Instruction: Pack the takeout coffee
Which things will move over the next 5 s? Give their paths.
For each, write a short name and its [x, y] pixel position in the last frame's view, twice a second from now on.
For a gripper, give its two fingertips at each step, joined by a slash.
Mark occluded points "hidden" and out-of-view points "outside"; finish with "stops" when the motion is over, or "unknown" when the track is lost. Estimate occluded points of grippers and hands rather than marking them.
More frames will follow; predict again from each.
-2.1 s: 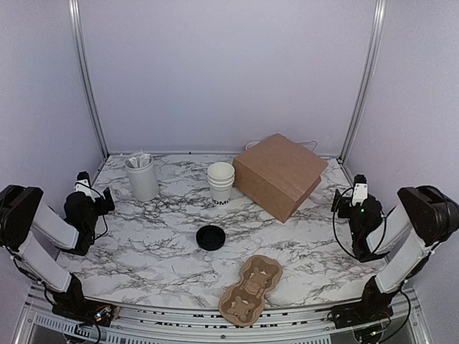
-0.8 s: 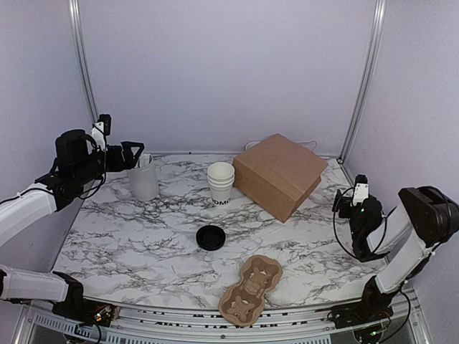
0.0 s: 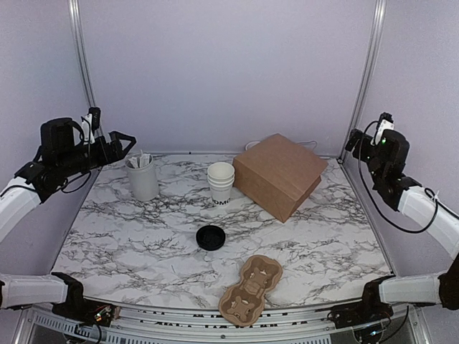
brown paper bag: [279, 176] [279, 176] [279, 176] [279, 176] [285, 176] [292, 176] [297, 176] stops
robot's left gripper: [115, 148]/[135, 141] [158, 189]/[182, 185] [168, 215]/[194, 210] [160, 211]/[185, 205] [150, 208]/[175, 201] stops
robot's right gripper: [350, 131]/[375, 143] [310, 152]/[335, 158] [301, 174]/[322, 181] [249, 164]/[270, 166] [226, 172]/[241, 173] [245, 163]/[262, 167] [225, 162]/[241, 163] [227, 169]/[237, 169] [227, 166]/[233, 166] stops

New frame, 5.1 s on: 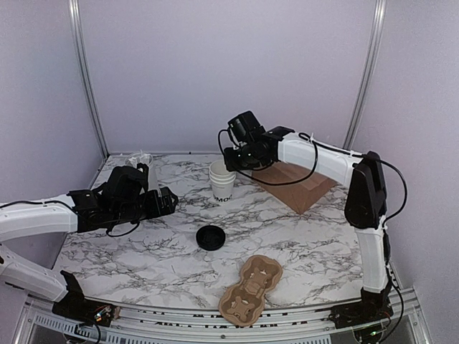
robot's right gripper: [227, 165]/[236, 164] [230, 162]/[237, 162] [233, 168]/[234, 168] [234, 166]/[234, 166] [231, 166]/[233, 166] [231, 168]/[236, 167] [235, 166]/[240, 165] stops

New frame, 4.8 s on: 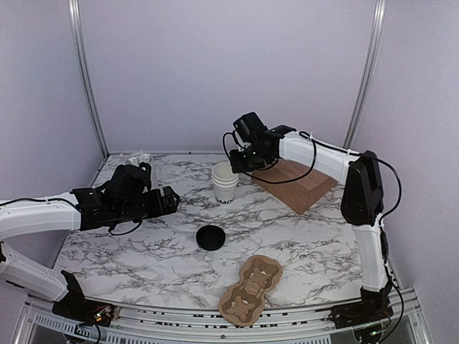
white paper cup: [225, 179] [226, 175] [218, 180] [210, 186] [209, 187] [209, 187] [209, 186] [209, 173] [232, 170] [250, 217] [247, 214]
stack of white paper cups: [224, 187] [226, 183] [218, 188] [210, 195] [209, 196] stops
robot's left gripper: [153, 206]/[179, 199] [154, 206]/[181, 199] [166, 202]/[192, 194] [173, 201]/[196, 189] [175, 202]/[196, 189] [174, 208]/[196, 195] [172, 207]/[194, 194] [167, 204]/[190, 192] [170, 208]/[194, 201] [181, 228]/[201, 227] [187, 232]/[200, 232]
robot's right gripper: [239, 168]/[239, 168] [237, 163]/[237, 163] [229, 169]/[229, 169] [222, 174]/[222, 174] [221, 175]/[221, 175] [220, 174]/[220, 174] [220, 173]/[220, 173] [223, 159]/[223, 159] [252, 161]/[252, 161] [261, 201]/[261, 201] [260, 201]/[260, 201]

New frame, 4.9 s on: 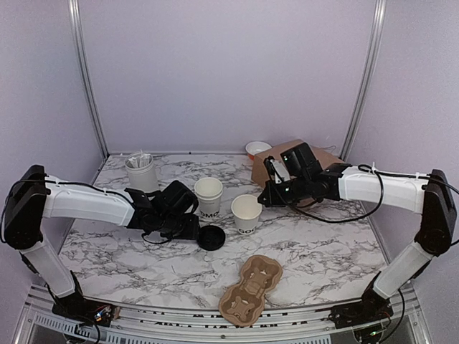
robot's left gripper: [186, 231]/[200, 232] [191, 235]/[198, 236] [194, 234]/[197, 235] [197, 235]/[198, 235] [197, 235]/[197, 235] [199, 234]/[200, 234] [194, 234]/[203, 235] [198, 234]/[205, 235] stops
robot's right gripper: [259, 200]/[259, 200] [262, 205]/[268, 206] [266, 194]/[275, 195] [270, 192]/[279, 193] [270, 193]/[280, 193] [271, 193]/[280, 194] [270, 192]/[280, 192] [273, 189]/[282, 189] stops

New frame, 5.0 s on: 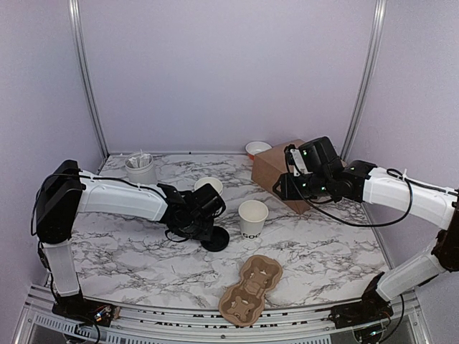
black cup lid: [215, 238] [216, 238] [216, 238] [213, 237] [208, 234] [199, 238] [192, 241] [191, 237] [191, 234] [192, 231] [189, 230]
black cup lid: [215, 240] [216, 240] [216, 240] [213, 239] [208, 236] [199, 240] [192, 242] [191, 238] [191, 235] stops
robot's left gripper: [199, 233]/[202, 233] [200, 232]/[205, 233] [200, 234]/[206, 236] [201, 236]/[204, 236] [192, 233]/[196, 234] [183, 242]/[186, 242] [181, 243]/[184, 243] [183, 237]/[184, 237] [182, 235]/[184, 235] [182, 232]/[184, 231] [178, 230]/[181, 230]
robot's right gripper: [274, 189]/[283, 189] [274, 189]/[283, 189] [274, 189]/[284, 189] [274, 189]/[284, 189] [266, 191]/[276, 191] [229, 206]/[243, 201] [200, 223]/[214, 220] [190, 226]/[206, 225] [187, 227]/[203, 228] [189, 229]/[205, 229] [192, 234]/[200, 235]

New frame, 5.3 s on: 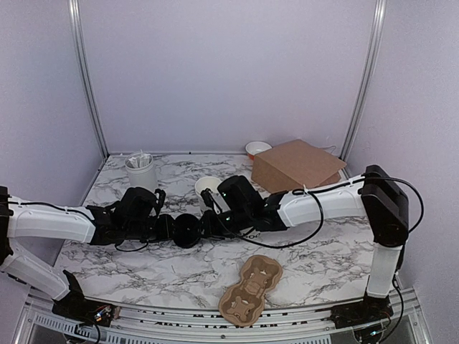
black cup lid: [186, 229] [189, 214] [198, 201] [205, 186] [196, 160] [195, 160] [198, 159] [197, 154] [212, 153] [231, 159] [247, 164]
robot's left gripper: [174, 230]/[181, 229] [168, 222]/[179, 219] [160, 185]/[166, 175] [168, 165]/[167, 147] [182, 167]/[181, 149] [186, 162]/[185, 153] [187, 157]/[187, 154] [183, 151]/[183, 148] [200, 151]/[199, 149] [226, 153]/[225, 151] [235, 160]/[234, 158]
robot's right gripper: [193, 233]/[196, 234] [198, 225]/[201, 225] [203, 192]/[207, 189] [211, 166]/[215, 162] [206, 166]/[209, 162] [206, 167]/[209, 163] [207, 170]/[213, 163] [198, 188]/[222, 162] [226, 166]/[254, 150] [257, 156]/[270, 159] [257, 159]/[267, 166]

